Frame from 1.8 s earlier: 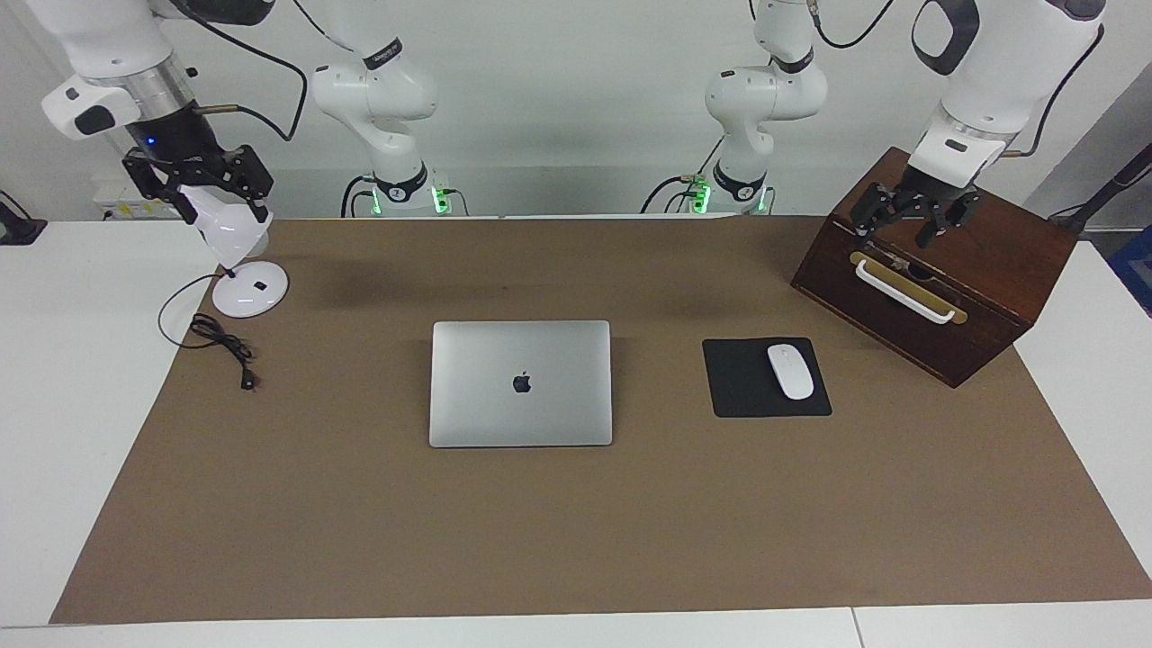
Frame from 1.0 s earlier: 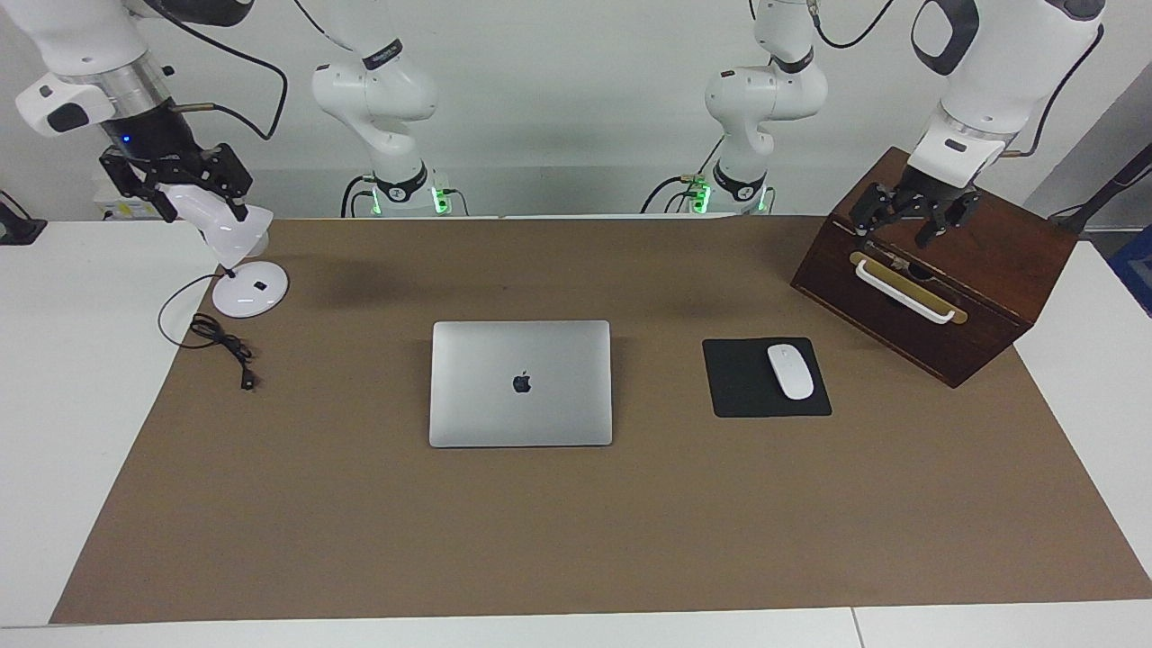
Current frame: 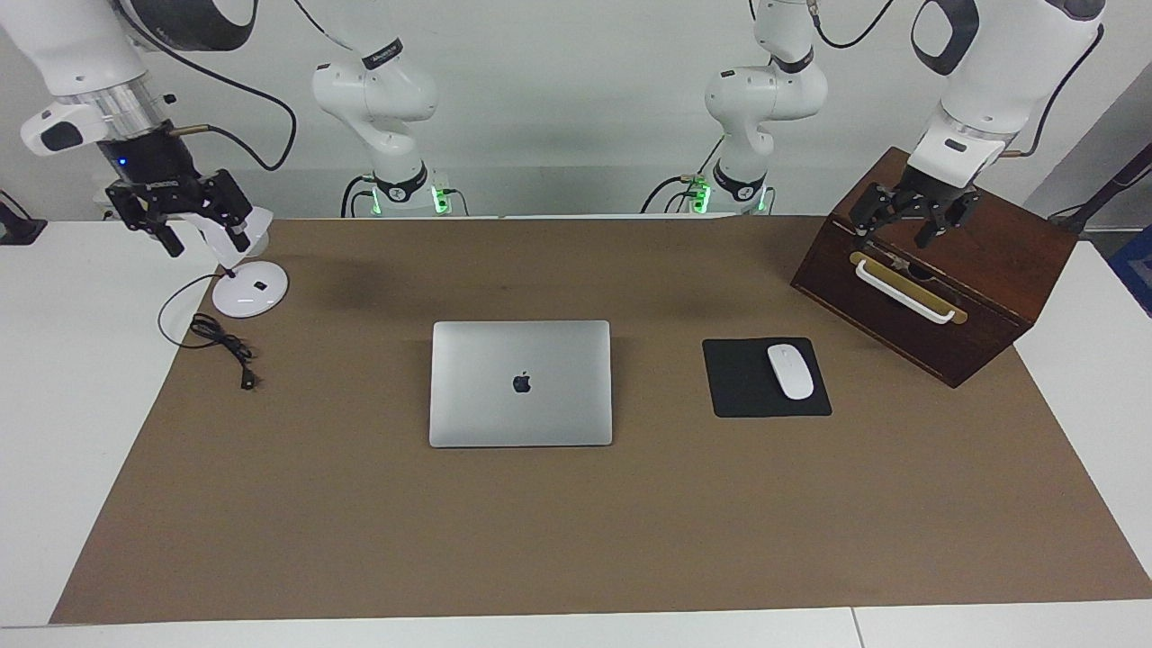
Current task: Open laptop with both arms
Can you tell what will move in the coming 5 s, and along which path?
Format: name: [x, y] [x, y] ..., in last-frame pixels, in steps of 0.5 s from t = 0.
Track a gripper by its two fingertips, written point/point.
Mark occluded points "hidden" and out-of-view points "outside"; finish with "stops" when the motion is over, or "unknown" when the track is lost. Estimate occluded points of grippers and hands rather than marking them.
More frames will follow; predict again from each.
robot's left gripper: [861, 244]/[917, 243] [857, 245]/[914, 244] [847, 249]/[901, 243] [845, 257]/[882, 253] [851, 264]/[852, 264] [813, 289]/[814, 289] [764, 297]/[765, 298] [705, 302]/[706, 303] [654, 307]/[654, 307] [620, 304]/[620, 304] [609, 302]/[610, 303]
robot's right gripper: [188, 262]/[245, 257] [266, 296]/[296, 296] [349, 295]/[355, 304] [381, 308]/[387, 317] [416, 310]/[424, 319] [458, 300]/[470, 311] [472, 290]/[488, 304] [477, 307]/[493, 323] [479, 316]/[496, 331] [473, 324]/[488, 337] [471, 325]/[486, 338]

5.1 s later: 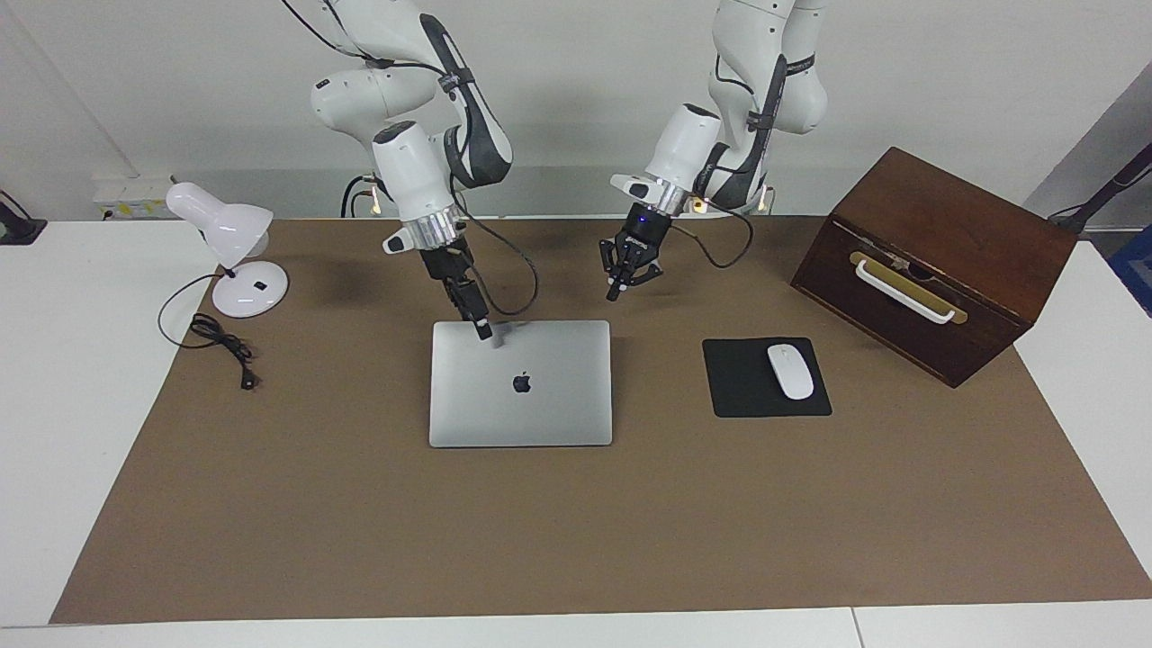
robot's left gripper: [607, 306]/[607, 306] [596, 323]/[597, 323] [590, 338]/[591, 338] [588, 346]/[588, 347] stops
robot's right gripper: [471, 325]/[486, 338] [467, 331]/[481, 342] [457, 340]/[471, 350] [463, 346]/[477, 351] [457, 356]/[471, 360] [449, 371]/[462, 377] [447, 388]/[460, 394] [435, 405]/[446, 413] [432, 410]/[445, 419] [336, 417]/[374, 420] [321, 397]/[361, 397]

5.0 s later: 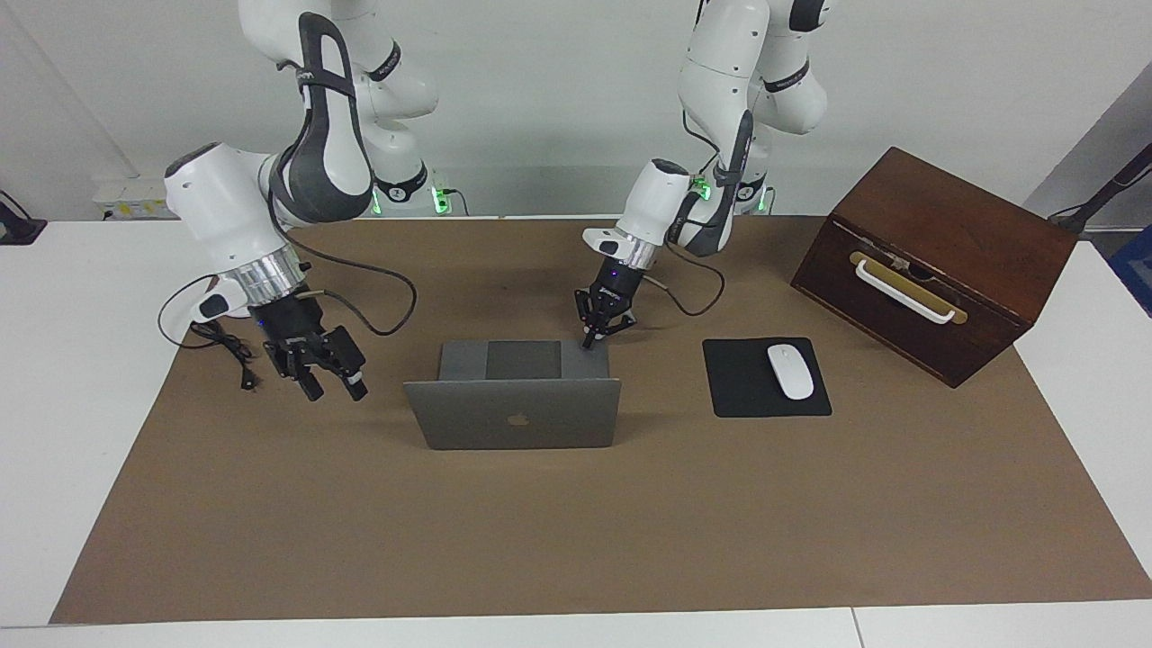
robot's left gripper: [586, 349]/[587, 349] [589, 351]/[590, 352] [587, 349]/[587, 350] [601, 339]/[601, 339] [620, 327]/[621, 327] [667, 305]/[667, 305] [734, 281]/[734, 281] [779, 264]/[804, 269] [819, 254]/[878, 260] [859, 245]/[919, 247] [867, 251]/[928, 253]
robot's right gripper: [320, 397]/[360, 397] [246, 367]/[299, 367] [171, 305]/[236, 305] [177, 280]/[240, 281] [172, 264]/[237, 265] [239, 260]/[310, 253] [283, 254]/[354, 244] [264, 226]/[336, 219] [261, 234]/[334, 228] stops

